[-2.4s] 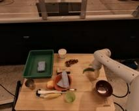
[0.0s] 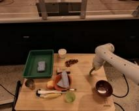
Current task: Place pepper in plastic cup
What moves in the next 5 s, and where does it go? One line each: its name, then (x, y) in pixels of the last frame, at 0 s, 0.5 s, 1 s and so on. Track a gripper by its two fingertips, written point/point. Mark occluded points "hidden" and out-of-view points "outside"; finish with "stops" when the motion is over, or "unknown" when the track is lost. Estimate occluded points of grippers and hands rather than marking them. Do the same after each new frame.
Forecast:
green chili pepper: (92, 70) (92, 70) (91, 70) (90, 70) (87, 69) (84, 68) (83, 68) (81, 68) (80, 69) (79, 69) (78, 69)
robot gripper: (92, 68)/(95, 70) (92, 67)/(95, 69) (92, 66)/(94, 69) (90, 66)/(93, 68) (88, 65)/(91, 67) (85, 64)/(88, 66) (83, 64)/(86, 66) (82, 64)/(85, 66) (81, 65)/(84, 67) (79, 65)/(82, 67) (78, 65)/(81, 67)

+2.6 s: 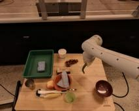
green chili pepper: (84, 68) (82, 68) (81, 68) (80, 69) (79, 69) (78, 69) (76, 70) (75, 70) (74, 70) (73, 71) (71, 71)
robot gripper: (84, 64)/(87, 66) (83, 64)/(86, 66) (82, 64)/(85, 67) (80, 65)/(83, 67) (79, 65)/(82, 67) (78, 65)/(81, 67) (76, 66)/(79, 68) (75, 66)/(78, 68) (74, 66)/(77, 68) (72, 67)/(75, 69) (71, 67)/(74, 69)

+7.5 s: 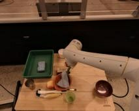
green chili pepper: (68, 71) (68, 72) (69, 76) (70, 82) (72, 88) (72, 94) (71, 97) (70, 99) (70, 100) (70, 100) (76, 102)
robot gripper: (68, 68)/(71, 70) (68, 68)/(71, 70) (68, 72)/(71, 74) (69, 78)/(73, 80) (71, 85)/(74, 86) (70, 90)/(74, 91) (69, 93)/(74, 93) (68, 94)/(73, 95) (68, 95)/(74, 95) (64, 93)/(78, 97) (61, 91)/(80, 98)

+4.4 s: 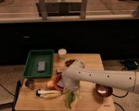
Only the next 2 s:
green chili pepper: (70, 100) (73, 101) (89, 109) hidden hidden
robot gripper: (65, 94)/(77, 97) (61, 92)/(81, 98) (61, 90)/(79, 97) (61, 89)/(79, 95) (61, 89)/(79, 95)

